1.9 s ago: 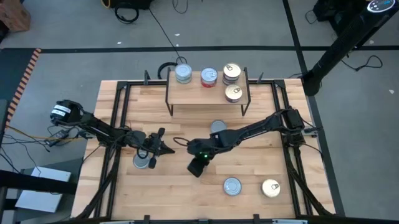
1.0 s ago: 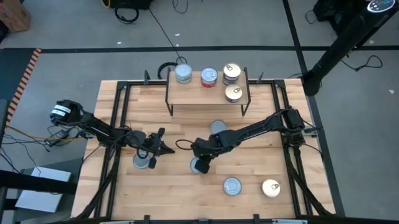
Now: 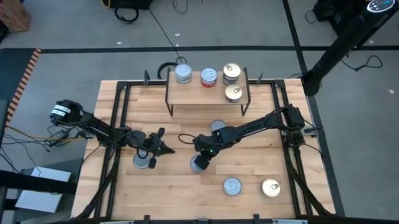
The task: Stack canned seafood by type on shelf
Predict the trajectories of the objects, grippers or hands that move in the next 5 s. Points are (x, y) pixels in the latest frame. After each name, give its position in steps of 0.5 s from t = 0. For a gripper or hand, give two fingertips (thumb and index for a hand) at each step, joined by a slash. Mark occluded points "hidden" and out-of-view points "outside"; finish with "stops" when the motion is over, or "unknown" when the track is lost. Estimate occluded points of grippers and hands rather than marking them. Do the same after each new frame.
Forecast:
red-labeled can: (198, 164) (198, 163) (201, 159) (203, 155) hidden hidden hidden hidden hidden (201, 151) hidden
robot's right gripper: (203, 157)/(203, 157) (204, 157)/(204, 157) (207, 155)/(207, 155) (210, 154)/(211, 153) (219, 145)/(222, 141) (207, 160)/(212, 154) (200, 161)/(209, 152) (201, 161)/(210, 153) (204, 158)/(210, 149) (205, 155)/(208, 149) (203, 152)/(204, 146)

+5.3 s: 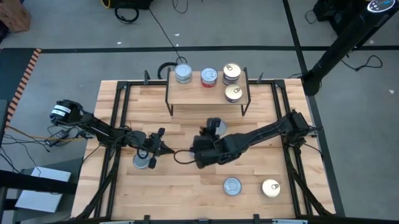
red-labeled can: hidden (195, 147) (196, 146) (197, 150) (198, 151) (198, 153) (198, 157) (196, 163) (196, 162) (193, 160) (190, 158)
robot's left gripper: (174, 153)/(174, 153) (174, 152)/(174, 153) (177, 151)/(177, 151) (179, 151)/(179, 152) (179, 151)/(178, 152) (178, 151)/(178, 152) (179, 151)/(179, 151) (188, 154)/(188, 154) stops
robot's right gripper: (201, 131)/(201, 128) (199, 146)/(200, 144) (198, 153)/(198, 152) (199, 156)/(199, 155) (199, 160)/(200, 154) (203, 158)/(203, 155) (197, 166)/(197, 165) (201, 177)/(201, 177) (202, 171)/(202, 170) (196, 166)/(196, 165) (195, 157)/(195, 157)

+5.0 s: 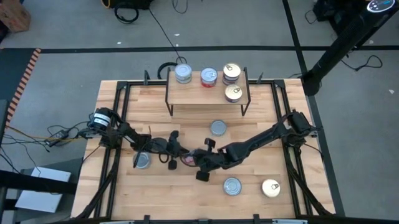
red-labeled can: (190, 158) (189, 168) (187, 173) (181, 172) (176, 171) (175, 171) (176, 171) (180, 165) (190, 136) (199, 110) (204, 95)
robot's left gripper: (190, 153)/(190, 153) (190, 154)/(190, 155) (185, 158)/(185, 159) (176, 161)/(176, 161) (176, 163)/(175, 163) (176, 162)/(176, 162) stops
robot's right gripper: (195, 157)/(195, 157) (197, 151)/(197, 150) (197, 175)/(197, 175) (189, 157)/(189, 157) (186, 169)/(188, 163) (179, 177)/(183, 167) (174, 178)/(178, 167) (177, 175)/(179, 169) (189, 149)/(191, 143) (199, 108)/(198, 104) (204, 101)/(204, 95)

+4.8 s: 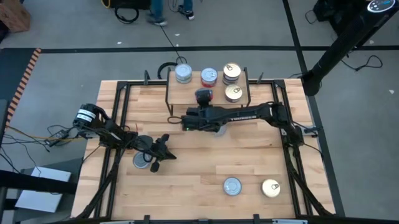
robot's right gripper: (203, 101)/(203, 96) (205, 105)/(205, 94) (207, 103)/(210, 92) (210, 102)/(213, 91) (201, 99)/(203, 95) (202, 91)/(202, 91) (205, 92)/(205, 92) (202, 94)/(202, 94) (203, 126)/(203, 126) (210, 143)/(210, 142) (214, 138)/(215, 134)

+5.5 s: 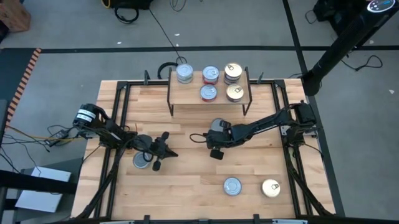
light green-labeled can: (218, 127) (218, 127) (218, 127) hidden hidden (213, 136) (195, 151) (195, 151) (194, 150) (194, 149) (191, 148)
robot's left gripper: (178, 156)/(178, 156) (178, 155)/(178, 155) (179, 154)/(179, 154) (180, 154)/(180, 154) (180, 154)/(180, 154) (182, 154)/(182, 154) (183, 149)/(183, 149) (185, 138)/(186, 138) (191, 139)/(191, 139) stops
robot's right gripper: (214, 140)/(214, 139) (214, 136)/(216, 131) (217, 135)/(217, 130) (215, 139)/(215, 139) (214, 145)/(214, 145) (219, 133)/(219, 133) (208, 150)/(208, 150) (202, 160)/(202, 159) (203, 163)/(203, 163) (198, 157)/(198, 157) (194, 153)/(195, 153)

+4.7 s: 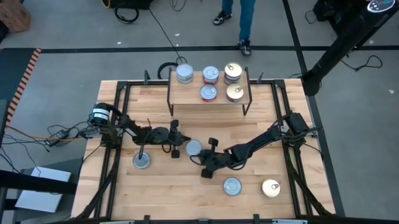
light green-labeled can: (193, 148) (190, 148) (189, 147) (188, 146) (187, 146) (187, 146) (187, 147) (187, 147) (189, 143) (190, 139) (190, 138)
human hand: outside outside (248, 9)/(246, 16) (228, 49)/(225, 55) (234, 52)/(233, 60) (233, 50)/(231, 56) (230, 43)/(228, 49) (221, 53)/(218, 58) (215, 57)/(212, 63) (222, 49)/(221, 55) outside
robot's left gripper: (191, 140)/(191, 140) (190, 141)/(190, 141) (190, 143)/(190, 143) (190, 143)/(190, 144) (184, 138)/(184, 138) (180, 137)/(180, 138) (179, 146)/(180, 151) (179, 149)/(179, 161) (180, 149)/(180, 161) (180, 144)/(181, 156) (181, 143)/(183, 155)
robot's right gripper: (197, 155)/(197, 155) (192, 152)/(192, 152) (192, 148)/(192, 147) (191, 145)/(191, 144) (192, 141)/(192, 141) (192, 141)/(192, 140) (192, 141)/(193, 141) (195, 143)/(196, 143) (195, 154)/(195, 153) (194, 149)/(194, 148) (194, 144)/(194, 143)

